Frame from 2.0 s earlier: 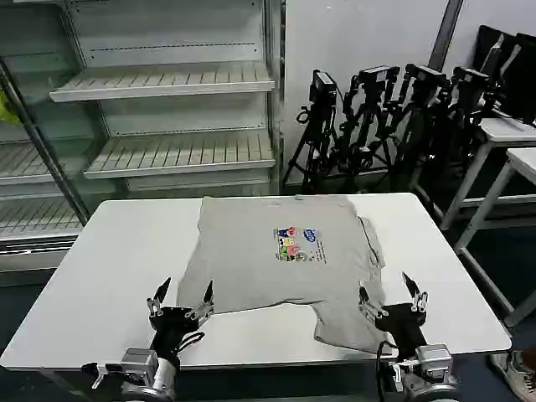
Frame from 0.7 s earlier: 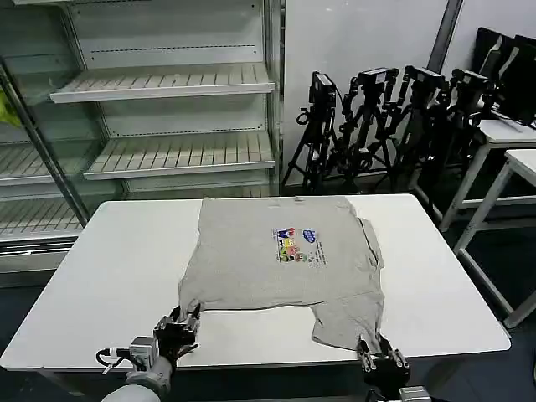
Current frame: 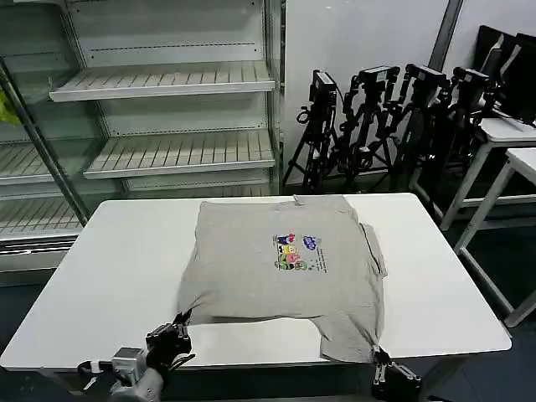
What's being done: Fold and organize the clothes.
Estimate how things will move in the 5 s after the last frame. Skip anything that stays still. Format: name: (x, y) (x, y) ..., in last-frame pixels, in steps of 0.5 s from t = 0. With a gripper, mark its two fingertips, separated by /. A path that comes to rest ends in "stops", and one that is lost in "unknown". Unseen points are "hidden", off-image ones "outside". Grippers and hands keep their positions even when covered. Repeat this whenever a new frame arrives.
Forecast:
gray printed T-shirt: (287, 269) (286, 265) (286, 254) (284, 250) (283, 247) (282, 247) (282, 247) (282, 247) (282, 247) (287, 251) (296, 271)
robot's left gripper: (188, 308)/(189, 308) (180, 296)/(180, 296) (186, 275)/(187, 275) (191, 263)/(192, 263) (194, 257)/(196, 258) (180, 256)/(208, 261) (175, 268)/(203, 272) (188, 275)/(195, 275) (193, 278)/(194, 278) (195, 283)/(196, 283) (193, 305)/(194, 305)
robot's right gripper: (379, 341)/(379, 341) (394, 295)/(394, 295) (376, 257)/(376, 257) (358, 249)/(358, 249) (346, 238)/(346, 238) (333, 235)/(359, 230) (348, 244)/(376, 239) (356, 266)/(379, 263) (364, 273)/(364, 273) (369, 278)/(369, 278) (384, 298)/(384, 298)

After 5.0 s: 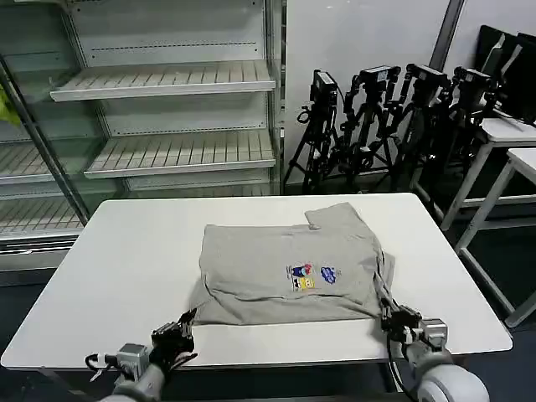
gray printed T-shirt: (296, 271) (297, 279) (299, 287) (300, 294) (300, 294) (300, 294) (300, 294) (300, 293) (301, 290) (304, 289) (309, 298)
robot's left gripper: (193, 305)/(194, 305) (176, 339)/(209, 343) (166, 328)/(201, 333) (172, 277)/(203, 279) (189, 243)/(216, 245) (198, 239)/(223, 241) (215, 243)/(215, 243) (217, 245)/(218, 245) (214, 239)/(214, 239) (204, 236)/(204, 236) (207, 257)/(207, 257)
robot's right gripper: (384, 298)/(384, 298) (385, 321)/(417, 317) (395, 287)/(429, 284) (367, 240)/(396, 238) (351, 216)/(376, 214) (348, 218)/(371, 217) (357, 222)/(357, 222) (356, 223)/(356, 223) (358, 207)/(358, 207) (370, 207)/(370, 207) (392, 226)/(392, 226)

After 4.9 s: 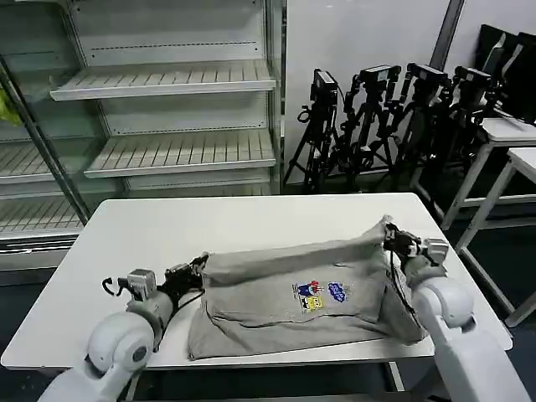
gray printed T-shirt: (308, 296) (310, 309) (311, 309) (311, 310) (312, 310) (313, 310) (293, 307) (241, 301) (250, 298) (272, 298) (277, 298)
robot's left gripper: (205, 251)/(205, 251) (216, 279)/(216, 279) (202, 284)/(230, 289) (195, 289)/(224, 290) (214, 299)/(215, 299) (218, 304)/(219, 304) (214, 298)/(215, 298) (143, 286)/(144, 285) (172, 269)/(172, 268) (263, 265)/(263, 264) (285, 270)/(297, 252)
robot's right gripper: (388, 221)/(388, 221) (398, 253)/(398, 253) (385, 273)/(414, 272) (395, 278)/(426, 278) (399, 284)/(431, 284) (403, 287)/(436, 288) (407, 285)/(441, 286) (408, 283)/(442, 284) (406, 288)/(439, 290) (410, 290)/(444, 292) (406, 288)/(439, 290)

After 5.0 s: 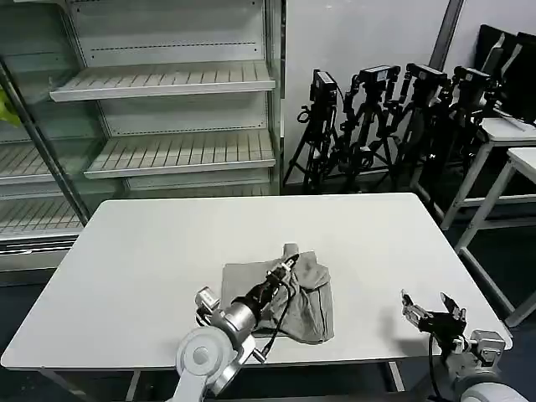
gray printed T-shirt: (277, 298) (277, 299) (277, 299) (277, 299) (278, 299) (279, 299) (273, 300) (233, 291) (171, 276) (193, 268) (266, 265)
robot's left gripper: (285, 270)/(297, 252) (267, 257)/(280, 240) (207, 288)/(227, 276) (212, 302)/(231, 291) (234, 294)/(252, 283) (248, 288)/(249, 288) (249, 287)/(249, 287) (210, 280)/(211, 279) (116, 250)/(116, 250) (201, 253)/(202, 253) (283, 259)/(308, 259)
robot's right gripper: (406, 288)/(439, 290) (399, 287)/(432, 289) (391, 286)/(423, 286) (394, 288)/(426, 289) (398, 292)/(431, 293) (401, 293)/(434, 294) (402, 293)/(435, 294) (400, 288)/(433, 289) (388, 277)/(421, 277) (390, 281)/(424, 281) (389, 286)/(422, 286)

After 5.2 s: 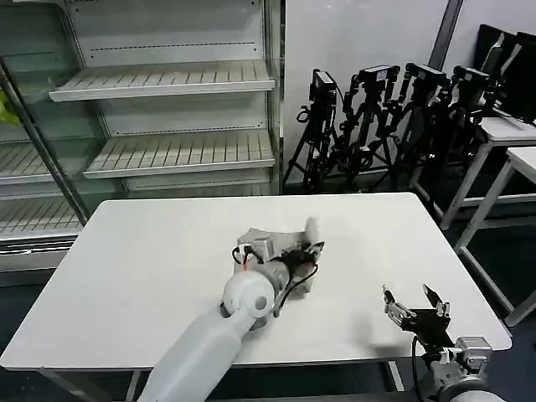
gray printed T-shirt: (275, 264) (284, 265) (284, 265) (284, 265) (284, 265) (284, 265) (284, 265) (284, 265) (284, 265) (289, 268) (289, 269)
robot's left gripper: (300, 249)/(325, 249) (297, 212)/(323, 210) (220, 214)/(249, 213) (159, 249)/(195, 249) (145, 259)/(184, 260) (139, 262)/(179, 263) (138, 264)/(179, 265) (144, 265)/(185, 266) (146, 267)/(187, 268) (152, 267)/(192, 268) (158, 265)/(197, 267)
robot's right gripper: (387, 284)/(421, 283) (385, 277)/(420, 275) (373, 264)/(408, 261) (343, 256)/(377, 252) (340, 252)/(374, 249) (342, 251)/(376, 248) (336, 247)/(370, 244) (294, 253)/(321, 246) (297, 262)/(297, 262) (304, 276)/(304, 276) (293, 258)/(322, 250)

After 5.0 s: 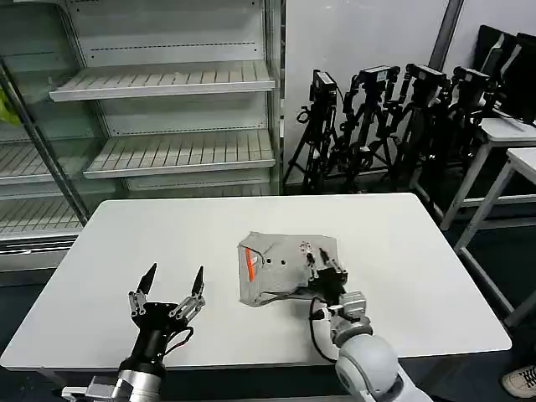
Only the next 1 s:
robot's right gripper: (293, 258)/(322, 250) (323, 249)/(355, 243) (358, 267)/(392, 263)

